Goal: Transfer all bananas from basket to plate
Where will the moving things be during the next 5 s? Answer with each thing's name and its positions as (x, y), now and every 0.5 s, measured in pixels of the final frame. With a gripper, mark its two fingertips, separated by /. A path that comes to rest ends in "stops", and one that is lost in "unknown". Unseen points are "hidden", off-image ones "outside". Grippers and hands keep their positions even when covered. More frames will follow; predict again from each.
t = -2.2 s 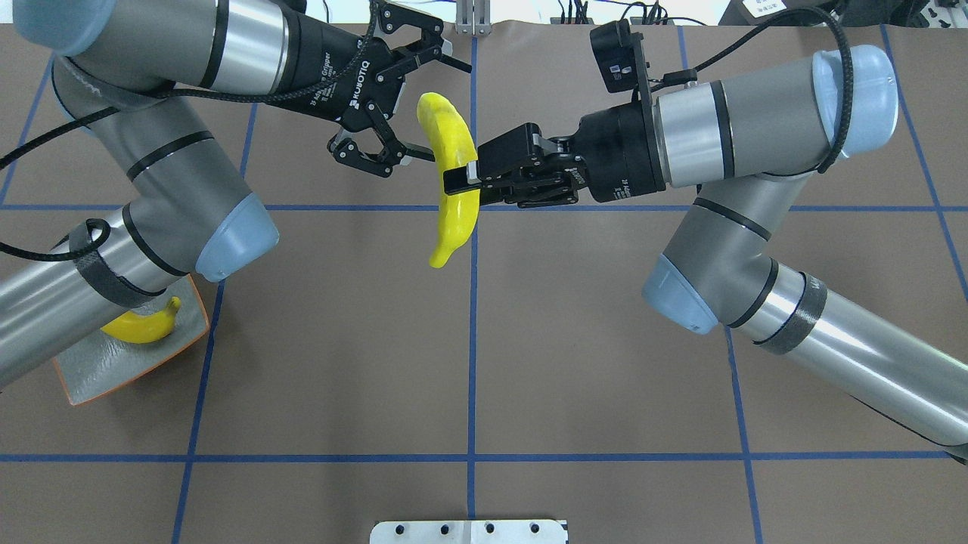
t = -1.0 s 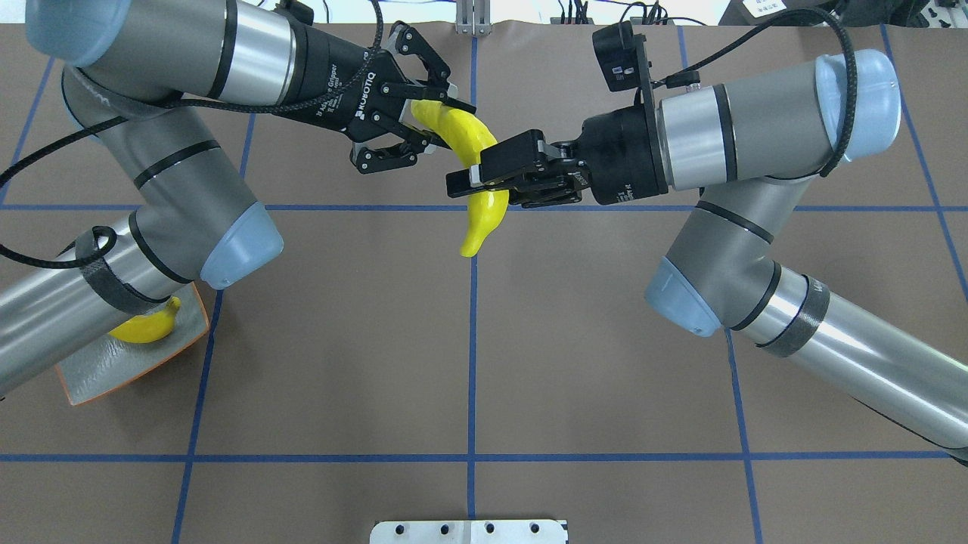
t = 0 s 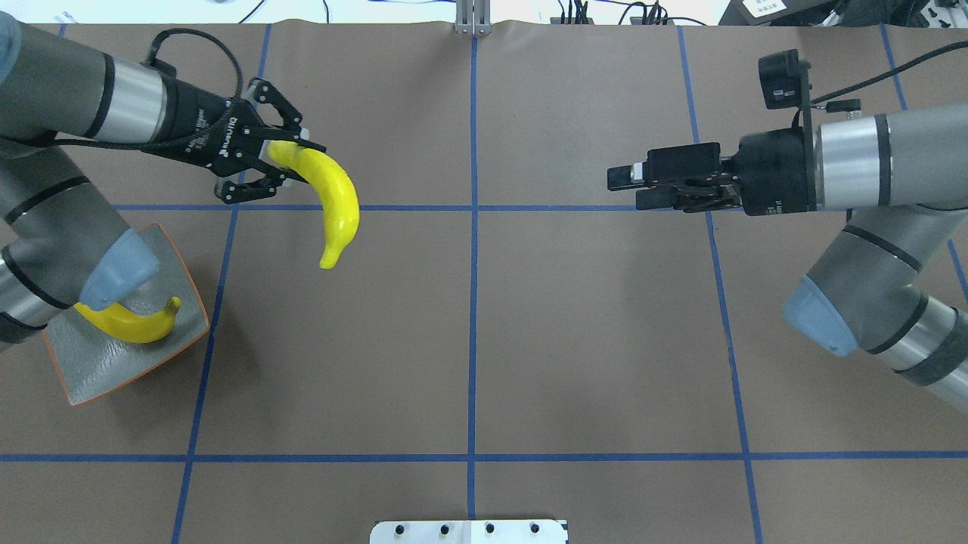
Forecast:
yellow banana: (327, 195) (246, 231) (166, 266) (134, 288) (117, 306) (99, 324) stops
robot's left gripper: (319, 178)/(328, 151) (197, 226)/(207, 203) (132, 260)/(143, 238) (87, 281)/(97, 259) (58, 300)/(69, 277) (58, 315)/(69, 292) (64, 338)/(77, 315) (52, 358)/(78, 314) (74, 344)/(107, 287) (102, 268)/(143, 214) (72, 230)/(127, 196)
robot's right gripper: (606, 181)/(632, 201) (681, 185)/(708, 202) (697, 189)/(725, 205) (702, 189)/(731, 206) (704, 189)/(733, 206) (707, 190)/(736, 207) (712, 193)/(741, 211) (715, 194)/(744, 211) (730, 194)/(759, 213) (785, 176)/(817, 191) (889, 144)/(926, 152)

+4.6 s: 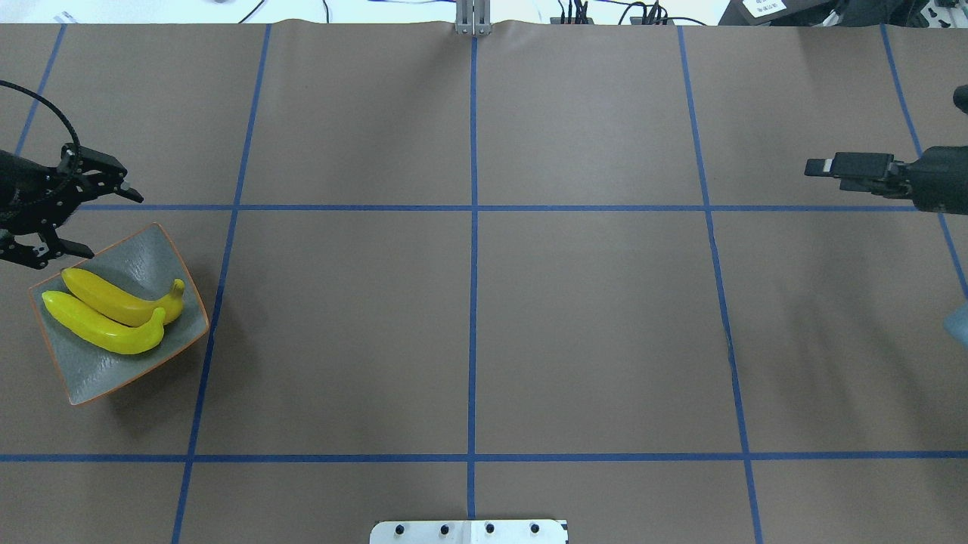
robot's left gripper: (93, 252)/(139, 202) (64, 227)/(121, 199) (42, 233)/(102, 218) outside/(58, 242) outside/(49, 239) stops
robot's right gripper: (809, 168)/(842, 181) (914, 141)/(954, 146) outside outside outside outside outside outside outside outside outside

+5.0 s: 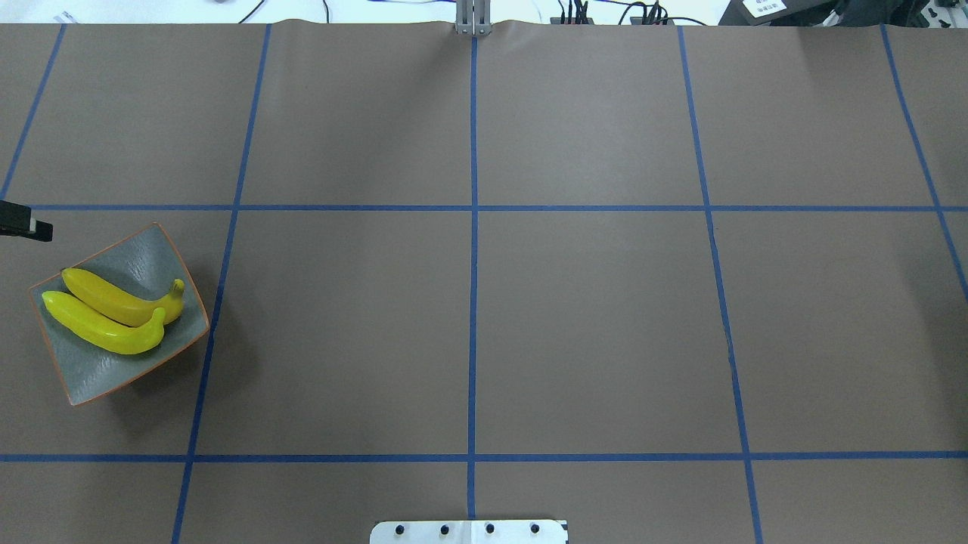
yellow banana: hidden hidden hidden hidden (960, 177) (886, 186) (755, 202) (677, 203) (630, 207) (574, 221) (512, 243)
robot's left gripper: outside/(49, 235) outside/(50, 232) outside/(55, 229) (14, 232)/(70, 217) (61, 198)/(113, 173) (123, 167)/(173, 137) (229, 185)/(279, 163) (309, 218)/(361, 200) (326, 227)/(378, 208) (333, 231)/(385, 213) (347, 237)/(397, 216)
robot's right gripper: outside outside outside outside (952, 146)/outside (815, 166)/(833, 176) (708, 168)/(728, 176) (651, 171)/(673, 177) (597, 176)/(622, 182) (546, 185)/(573, 198) (487, 210)/(514, 223)

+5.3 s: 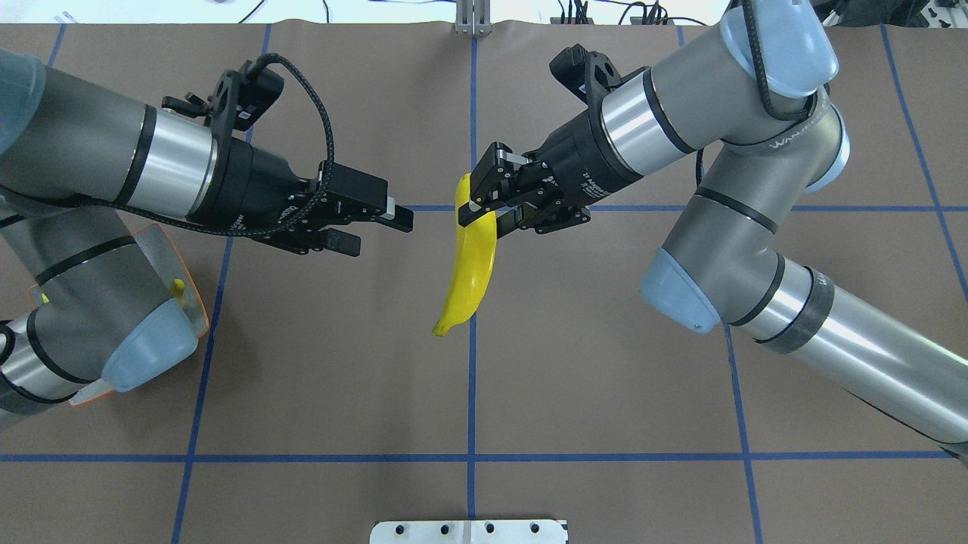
yellow banana: (472, 257) (466, 262) (459, 267) (453, 272) (450, 270) (449, 268) (450, 283) (417, 284) (356, 268) (294, 252) (232, 258)
robot's left gripper: (362, 246)/(410, 224) (385, 270)/(431, 254) (404, 286)/(447, 274) (417, 301)/(461, 291) (426, 305)/(470, 295) (434, 310)/(473, 302) (448, 317)/(473, 311) (451, 318)/(472, 313) (433, 302)/(452, 296) (316, 264)/(335, 254) (248, 267)/(273, 252)
robot's right gripper: (462, 220)/(489, 232) (450, 232)/(476, 244) (444, 237)/(471, 248) (439, 233)/(466, 244) (437, 231)/(464, 242) (436, 230)/(463, 241) (435, 229)/(462, 240) (437, 214)/(491, 238) (478, 211)/(528, 236) (558, 192)/(600, 219) (616, 175)/(653, 201)

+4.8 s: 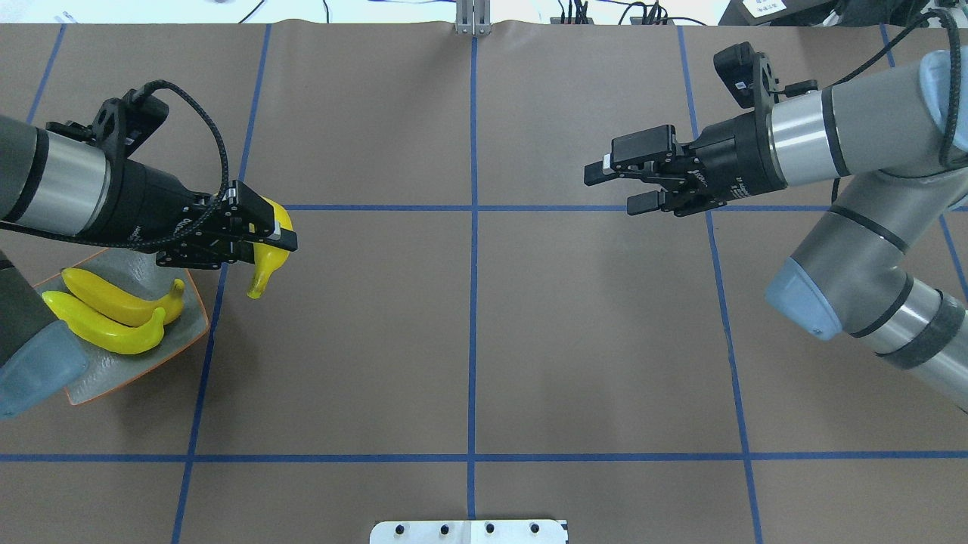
yellow banana: (262, 243) (198, 273) (129, 298) (108, 307) (87, 316) (83, 323) (84, 332) (85, 343) (86, 352) stops
robot's left gripper: (276, 257)/(297, 244) (216, 283)/(244, 269) (152, 312)/(185, 300) (110, 333)/(144, 323) (101, 347)/(134, 337) (99, 354)/(131, 344) (97, 362)/(129, 352) (103, 376)/(135, 366) (99, 385)/(132, 376) (83, 388)/(154, 369) (114, 368)/(188, 349)
robot's right gripper: (587, 179)/(626, 207) (635, 172)/(672, 198) (649, 173)/(686, 199) (652, 174)/(689, 200) (655, 176)/(692, 202) (656, 176)/(692, 202) (657, 176)/(693, 202) (659, 178)/(695, 203) (659, 178)/(695, 204) (660, 179)/(696, 204) (667, 182)/(703, 208)

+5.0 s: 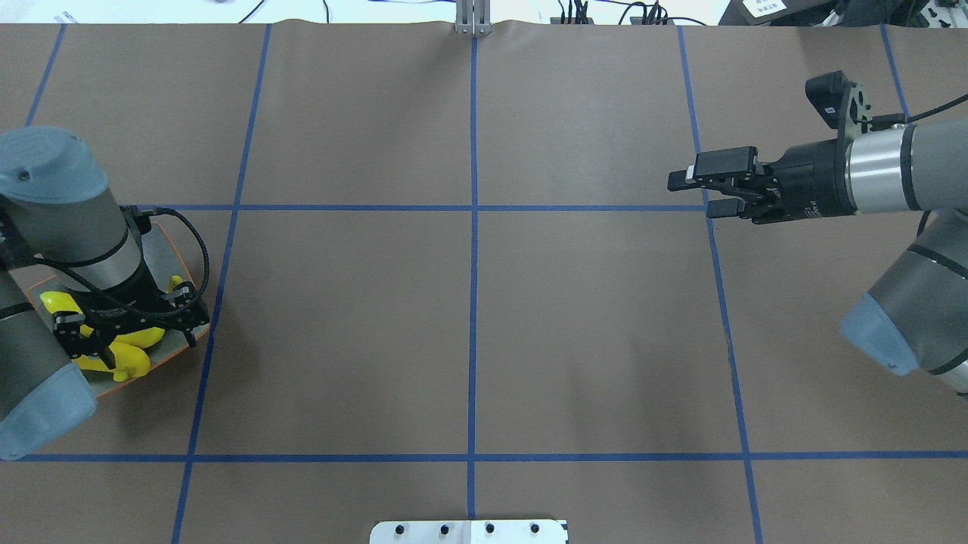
robot's left gripper: (115, 364)/(189, 345) (133, 318)/(207, 296) (174, 275)/(248, 255) (181, 262)/(256, 242) (146, 206)/(220, 203) (122, 192)/(196, 192) (121, 193)/(196, 192) (123, 196)/(198, 193) stops
robot's right gripper: (669, 184)/(705, 209) (692, 190)/(727, 216) (793, 205)/(830, 228) (946, 232)/outside outside outside outside outside outside outside outside

